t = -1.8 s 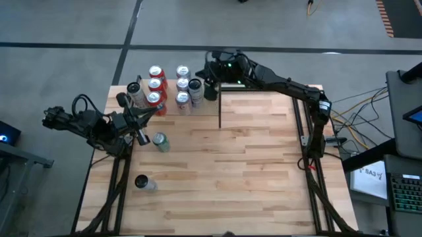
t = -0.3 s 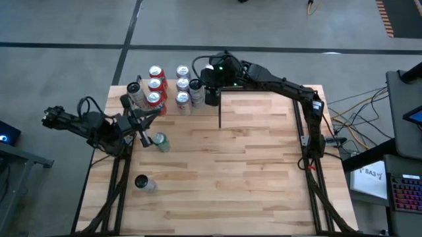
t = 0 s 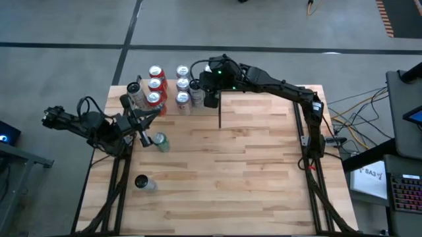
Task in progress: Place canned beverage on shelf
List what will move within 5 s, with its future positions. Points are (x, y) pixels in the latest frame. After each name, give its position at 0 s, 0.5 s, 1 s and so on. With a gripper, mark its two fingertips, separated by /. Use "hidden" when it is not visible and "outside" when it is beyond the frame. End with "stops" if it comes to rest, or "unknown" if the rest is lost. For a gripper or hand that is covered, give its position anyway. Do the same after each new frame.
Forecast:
robot's left gripper: (160, 110)/(160, 110) (160, 110)/(160, 110) (160, 110)/(160, 110) (160, 110)/(160, 110) (169, 116)/(169, 116) (179, 122)/(179, 122) (180, 113)/(180, 113) (181, 112)/(181, 112) (177, 107)/(177, 107) (168, 104)/(168, 104) (167, 104)/(167, 104)
robot's right gripper: (198, 85)/(198, 85) (198, 84)/(198, 84) (193, 89)/(193, 89) (194, 91)/(194, 91) (195, 89)/(195, 89) (198, 85)/(198, 85) (199, 88)/(199, 88) (199, 90)/(199, 90) (197, 87)/(197, 87) (193, 89)/(193, 89) (194, 92)/(194, 92)

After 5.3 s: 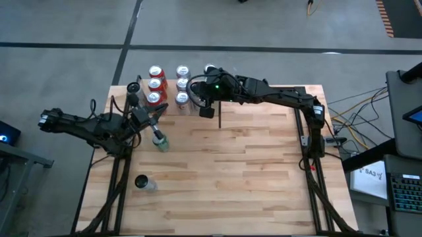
robot's right gripper: (195, 93)/(195, 93) (197, 90)/(197, 90) (198, 92)/(198, 92) (202, 86)/(202, 86) (206, 84)/(206, 84) (205, 85)/(205, 85) (194, 88)/(194, 88) (187, 93)/(187, 93) (193, 88)/(193, 88) (192, 91)/(192, 91) (196, 92)/(196, 92)

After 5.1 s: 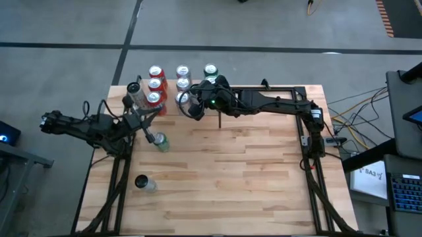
robot's left gripper: (161, 108)/(161, 108) (161, 108)/(161, 108) (161, 108)/(161, 108) (161, 108)/(161, 108) (161, 108)/(161, 108) (165, 119)/(165, 119) (175, 135)/(175, 135) (172, 142)/(172, 142) (162, 149)/(162, 149) (153, 141)/(163, 147) (150, 134)/(163, 142)
robot's right gripper: (197, 92)/(197, 92) (197, 92)/(197, 92) (197, 92)/(197, 92) (198, 92)/(198, 92) (195, 88)/(195, 88) (190, 112)/(190, 112) (207, 139)/(207, 139) (223, 147)/(223, 147) (228, 148)/(228, 148) stops

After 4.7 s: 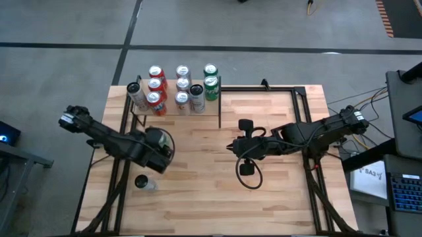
green soda can: (162, 142) (162, 142) (162, 142) (162, 142) (166, 144) (178, 145) (194, 147) (198, 146) (200, 144) (198, 143) (196, 146)
robot's left gripper: (151, 137)/(164, 145) (150, 133)/(164, 141) (151, 134)/(165, 141) (154, 136)/(167, 142) (157, 137)/(168, 142) (173, 135)/(184, 143) (189, 139)/(200, 148) (192, 140)/(203, 150) stops
robot's right gripper: (227, 148)/(227, 148) (227, 148)/(227, 148) (227, 148)/(227, 148) (227, 148)/(227, 148) (228, 149)/(228, 149) (221, 151)/(221, 151) (217, 152)/(217, 152) (219, 149)/(219, 149) (216, 155)/(219, 143) (204, 156)/(208, 141) (202, 156)/(205, 141)

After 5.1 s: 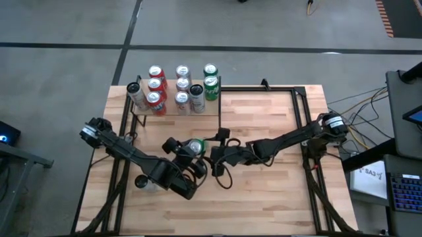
green soda can: (196, 147) (198, 152) (199, 152) (210, 148) (219, 151) (220, 156) (221, 160) (224, 164) stops
robot's left gripper: (193, 139)/(204, 149) (196, 143)/(206, 155) (196, 142)/(208, 155) (188, 135)/(198, 150) (188, 149)/(190, 167) (194, 147)/(193, 164) (203, 150)/(203, 167) (215, 156)/(216, 172) (215, 155)/(216, 173) (216, 158)/(216, 178) (221, 158)/(222, 177)
robot's right gripper: (202, 156)/(204, 141) (199, 161)/(198, 146) (199, 160)/(198, 147) (212, 152)/(212, 139) (220, 161)/(217, 148) (221, 166)/(215, 153) (222, 168)/(216, 155) (225, 173)/(218, 160) stops

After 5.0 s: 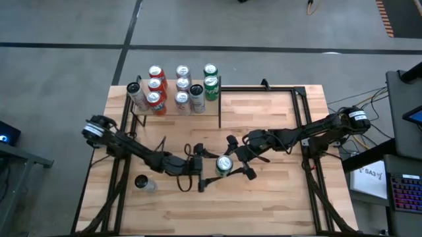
green soda can: (224, 166) (223, 165) (223, 163) (222, 161) (219, 160) (216, 159) (207, 153) (206, 147) stops
robot's left gripper: (221, 158)/(222, 177) (221, 158)/(223, 174) (221, 159)/(222, 173) (218, 156)/(221, 170) (217, 154)/(221, 171) (218, 154)/(221, 168) (206, 145)/(213, 157) (202, 139)/(211, 150) stops
robot's right gripper: (225, 174)/(219, 162) (223, 172)/(218, 160) (223, 173)/(217, 158) (222, 169)/(218, 154) (219, 166)/(215, 153) (218, 167)/(214, 153) (218, 158)/(217, 141) (220, 151)/(223, 135) (213, 152)/(217, 135) (200, 151)/(205, 135) (199, 149)/(204, 135)

